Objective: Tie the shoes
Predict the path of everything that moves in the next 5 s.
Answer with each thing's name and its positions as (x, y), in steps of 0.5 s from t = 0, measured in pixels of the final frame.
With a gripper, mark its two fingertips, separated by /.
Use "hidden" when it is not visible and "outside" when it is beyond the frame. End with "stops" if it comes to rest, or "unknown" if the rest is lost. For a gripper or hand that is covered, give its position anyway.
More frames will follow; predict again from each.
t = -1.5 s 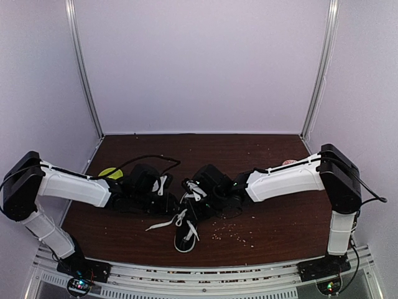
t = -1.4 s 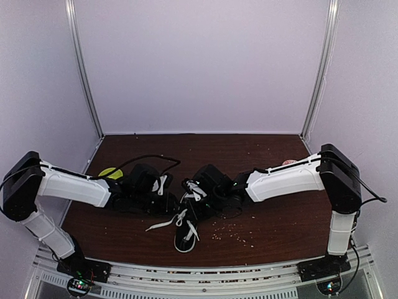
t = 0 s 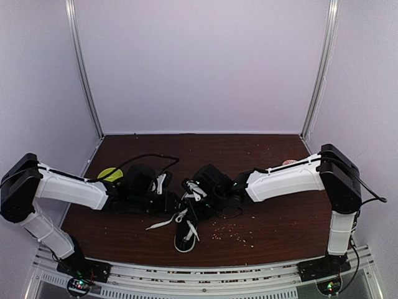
right gripper: (186, 216)/(188, 219) (186, 216)/(188, 219) (186, 216)/(188, 220) (190, 214)/(193, 218) (189, 216)/(192, 221) (179, 223)/(182, 227) (176, 224)/(179, 227) (181, 222)/(184, 226) (186, 220)/(188, 224) stops

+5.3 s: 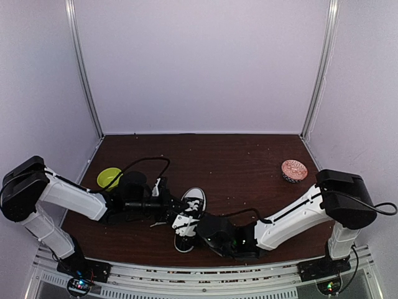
left gripper: (189, 205)/(187, 208) (189, 205)/(187, 208) (185, 213)/(184, 215) (181, 214)/(180, 217) (175, 215)/(173, 217) (169, 216)/(168, 219) (169, 209)/(167, 212) (169, 197)/(167, 200) (170, 204)/(169, 208) (172, 207)/(170, 211) (172, 209)/(170, 213)
right gripper: (183, 218)/(187, 219) (183, 217)/(187, 218) (188, 218)/(191, 219) (197, 214)/(199, 217) (206, 208)/(207, 212) (212, 205)/(213, 208) (213, 204)/(215, 208) (214, 205)/(218, 210) (201, 210)/(204, 215) (193, 216)/(196, 220) (198, 218)/(200, 221)

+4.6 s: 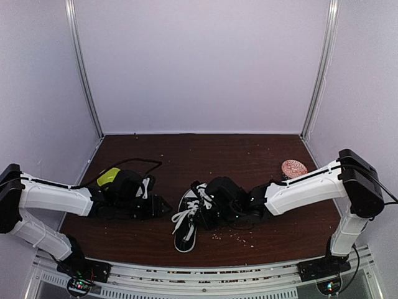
left gripper: (172, 207)/(170, 211) (173, 209)/(171, 213) (179, 210)/(177, 214) (186, 208)/(184, 213) (192, 203)/(190, 207) (195, 202)/(192, 206) (193, 201)/(191, 206) (191, 201)/(189, 205) (188, 201)/(186, 205) (180, 205)/(178, 208) (173, 208)/(170, 212)
right gripper: (192, 217)/(195, 222) (201, 220)/(203, 223) (212, 227)/(214, 230) (212, 224)/(216, 229) (208, 220)/(211, 224) (204, 224)/(207, 227) (207, 224)/(209, 228) (209, 225)/(211, 228) (212, 225)/(212, 228) stops

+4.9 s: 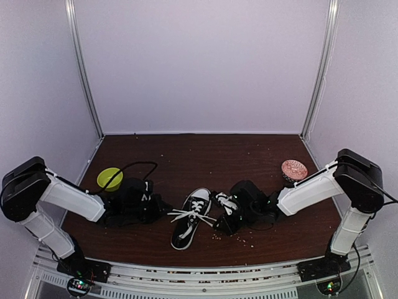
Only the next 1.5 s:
left gripper: (173, 208)/(171, 212) (170, 208)/(168, 212) (170, 190)/(164, 198) (96, 163)/(97, 172)
right gripper: (214, 224)/(214, 227) (215, 224)/(215, 227) (218, 224)/(222, 229) (276, 169)/(279, 179)

